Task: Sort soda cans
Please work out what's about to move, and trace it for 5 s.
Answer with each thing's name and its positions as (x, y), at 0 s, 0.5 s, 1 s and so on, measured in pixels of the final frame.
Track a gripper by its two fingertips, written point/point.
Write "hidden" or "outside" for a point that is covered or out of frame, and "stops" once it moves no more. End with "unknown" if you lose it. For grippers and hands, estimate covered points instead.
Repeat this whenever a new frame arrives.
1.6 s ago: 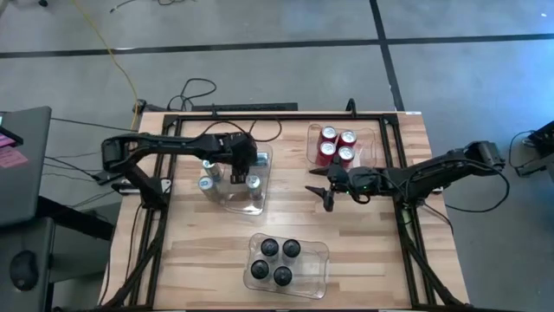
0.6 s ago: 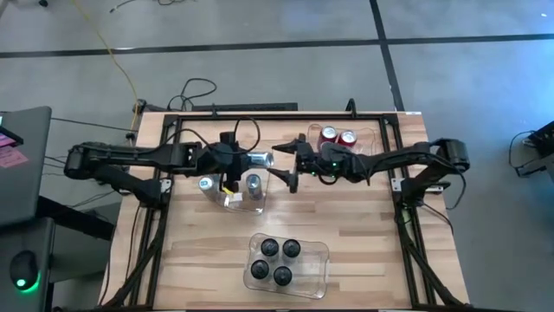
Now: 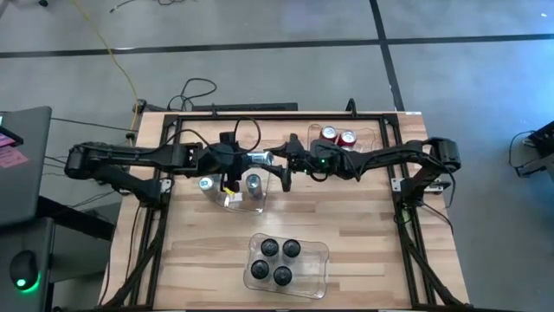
slim silver can: (250, 159) (257, 160) (263, 160) (270, 160) (269, 161) (269, 162) (254, 155) (232, 149) (226, 164) (237, 161) (243, 161)
robot's left gripper: (250, 152)/(251, 165) (243, 144)/(247, 165) (220, 140)/(225, 166) (245, 151)/(249, 179) (251, 152)/(256, 179) (252, 156)/(255, 173) (237, 140)/(242, 156) (219, 140)/(224, 155) (224, 156)/(226, 170) (236, 151)/(238, 164) (240, 153)/(242, 165)
robot's right gripper: (261, 166)/(264, 152) (263, 164)/(265, 151) (285, 161)/(283, 147) (292, 163)/(286, 150) (292, 165)/(286, 152) (291, 165)/(285, 153) (286, 162)/(280, 147) (299, 162)/(288, 148) (301, 163)/(293, 149) (299, 170)/(292, 155) (298, 168)/(292, 154)

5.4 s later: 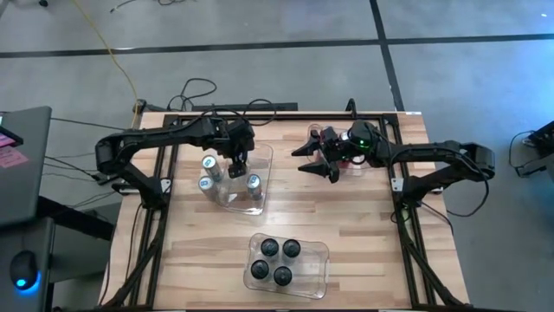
slim silver can: (255, 188) (255, 188) (255, 188) (255, 188) (256, 186) (256, 186) (255, 189) (255, 189) (255, 186) (257, 174) (260, 162)
robot's left gripper: (241, 149)/(244, 165) (241, 148)/(244, 164) (240, 130)/(245, 148) (223, 129)/(231, 146) (223, 135)/(230, 153) stops
robot's right gripper: (298, 168)/(292, 154) (288, 167)/(286, 152) (266, 179)/(265, 164) (259, 191)/(256, 174) (253, 189)/(252, 169) (253, 194)/(251, 172) (253, 192)/(251, 169) (253, 191)/(252, 170) (252, 192)/(252, 172) (254, 179)/(255, 168) (258, 159)/(260, 149)

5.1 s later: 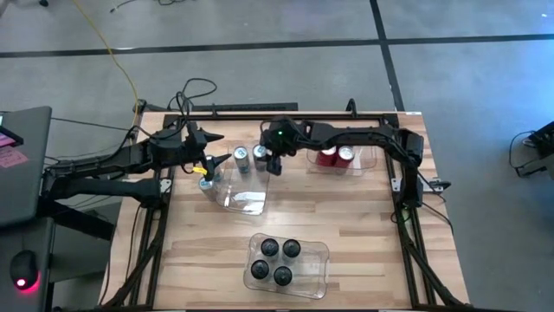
slim silver can: (213, 170) (213, 170) (213, 170) (213, 170) (213, 170) (213, 170) (213, 170) (213, 169) (213, 165) (221, 162) (233, 174)
robot's left gripper: (224, 137)/(231, 154) (224, 137)/(231, 154) (224, 138)/(231, 156) (223, 138)/(231, 155) (213, 141)/(220, 158) (203, 148)/(213, 162) (205, 152)/(215, 165) (206, 155)/(215, 169) (206, 154)/(213, 164) (213, 145)/(220, 156) (230, 163)/(236, 174)
robot's right gripper: (257, 160)/(259, 149) (256, 164)/(258, 153) (256, 168)/(259, 150) (260, 165)/(263, 146) (265, 167)/(267, 147) (269, 179)/(271, 158) (271, 179)/(272, 158) (271, 179)/(272, 158) (272, 179)/(272, 158) (272, 179)/(273, 159) (273, 175)/(275, 155)

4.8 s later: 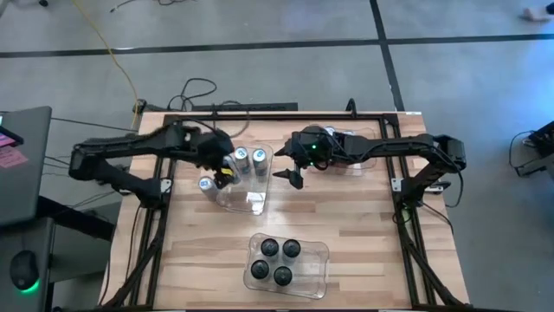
slim silver can: (230, 170) (236, 180) (236, 181) (235, 181) (235, 181) (235, 181) (235, 181) (235, 181) (235, 181) (235, 181) (239, 182)
slim silver can: (209, 189) (209, 189) (209, 189) (209, 189) (209, 189) (209, 189) (209, 189) (209, 189) (209, 189) (209, 187) (222, 178)
robot's left gripper: (225, 158)/(231, 169) (232, 161)/(239, 172) (233, 166)/(240, 176) (233, 166)/(241, 179) (227, 160)/(235, 174) (201, 161)/(207, 177) (204, 171)/(208, 187) (201, 177)/(206, 193) (203, 178)/(207, 191) (203, 179)/(207, 190) (211, 167)/(215, 179)
robot's right gripper: (273, 175)/(274, 156) (275, 176)/(277, 156) (275, 176)/(277, 157) (275, 176)/(277, 157) (274, 176)/(277, 157) (276, 179)/(278, 159) (276, 180)/(277, 160) (276, 180)/(277, 160) (276, 180)/(277, 160) (276, 180)/(278, 161) (282, 189)/(280, 170)

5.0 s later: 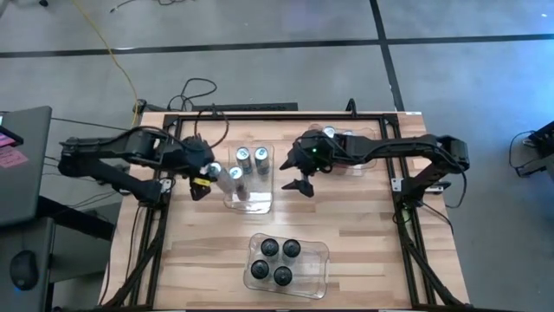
slim silver can: (222, 178) (247, 172) (258, 175) (258, 179) stops
robot's left gripper: (211, 167)/(215, 179) (248, 164)/(251, 177) (255, 160)/(258, 172) (259, 163)/(262, 175) (254, 166)/(258, 177) (254, 166)/(259, 182) (248, 153)/(254, 172) (237, 138)/(245, 158) (235, 135)/(244, 154) (227, 127)/(238, 146) (222, 123)/(234, 141)
robot's right gripper: (282, 189)/(280, 170) (298, 192)/(297, 171) (319, 182)/(320, 161) (321, 179)/(323, 159) (321, 180)/(323, 159) (321, 180)/(323, 159) (320, 170)/(325, 151) (328, 174)/(335, 160) (350, 148)/(357, 142) (373, 137)/(379, 135) (370, 140)/(376, 138)

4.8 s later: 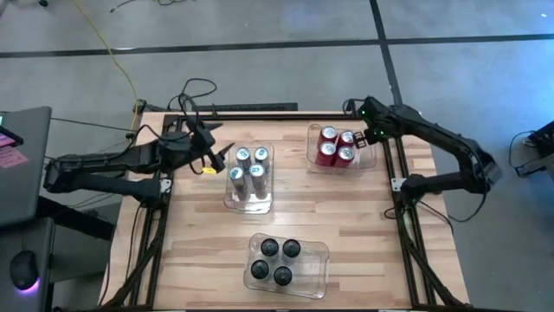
clear plastic tray: (341, 150) (338, 155) (333, 161) (328, 168) (321, 173) (317, 170) (317, 168) (317, 168) (313, 167) (306, 166) (300, 170)
red soda can: (326, 140) (323, 144) (318, 153) (311, 166) (303, 176) (300, 174) (300, 173) (300, 173) (298, 174) (293, 175) (288, 181)
red soda can: (345, 144) (341, 149) (336, 154) (328, 161) (319, 165) (313, 160) (313, 159) (313, 159) (308, 159) (300, 159) (292, 163)
red soda can: (325, 154) (322, 160) (320, 168) (319, 180) (317, 188) (315, 184) (315, 184) (315, 184) (314, 183) (310, 182) (306, 184)
red soda can: (344, 159) (340, 164) (338, 170) (335, 176) (332, 178) (328, 172) (328, 171) (328, 171) (325, 169) (318, 165) (310, 167)
robot's left gripper: (224, 125)/(235, 143) (222, 123)/(234, 141) (222, 123)/(234, 141) (222, 123)/(234, 140) (223, 123)/(235, 140) (223, 123)/(235, 140) (223, 125)/(234, 142) (206, 144)/(216, 159) (205, 161)/(215, 172) stops
robot's right gripper: (371, 138)/(377, 136) (372, 143)/(373, 143) (366, 157)/(366, 157) (353, 158)/(354, 158) (336, 142)/(337, 142) (325, 129)/(327, 127) (355, 139)/(357, 137) (353, 169)/(354, 169) (347, 156)/(347, 156) (332, 145)/(333, 145) (318, 142)/(318, 142)

